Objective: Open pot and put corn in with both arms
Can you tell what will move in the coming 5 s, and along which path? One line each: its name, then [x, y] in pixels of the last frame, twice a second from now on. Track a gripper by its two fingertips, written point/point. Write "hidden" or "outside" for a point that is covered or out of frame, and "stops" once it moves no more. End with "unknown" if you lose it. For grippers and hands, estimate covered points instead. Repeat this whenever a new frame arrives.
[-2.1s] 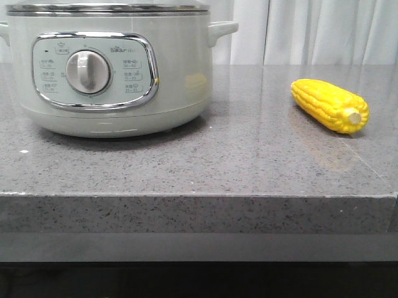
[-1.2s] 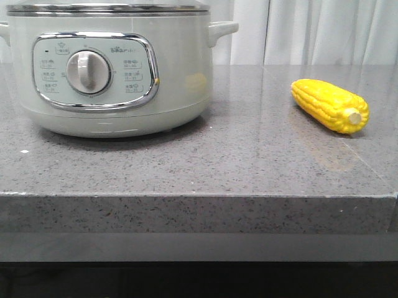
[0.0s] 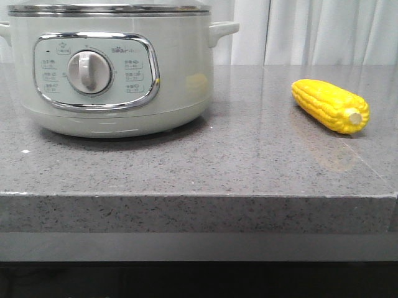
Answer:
glass pot lid with steel rim: [108, 4] [108, 4] [108, 4] [108, 3] [108, 3] [108, 3] hidden hidden [1, 1] hidden hidden
yellow corn cob: [330, 106] [330, 106] [330, 105] [331, 105] [331, 105] [331, 105] [331, 105] [331, 105] [331, 105] [331, 105] [297, 84]
robot's right gripper: outside outside outside outside outside outside outside outside outside [377, 54]/outside [307, 100]/[346, 102]

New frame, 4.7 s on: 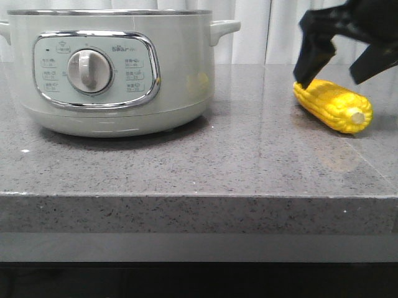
yellow corn cob: [331, 105] [273, 70] [215, 35] [157, 1] hidden hidden hidden hidden hidden hidden hidden
robot's right gripper: [322, 70]/[367, 73] [313, 100]/[339, 102] outside outside [122, 8]/[157, 12] outside outside outside outside outside outside

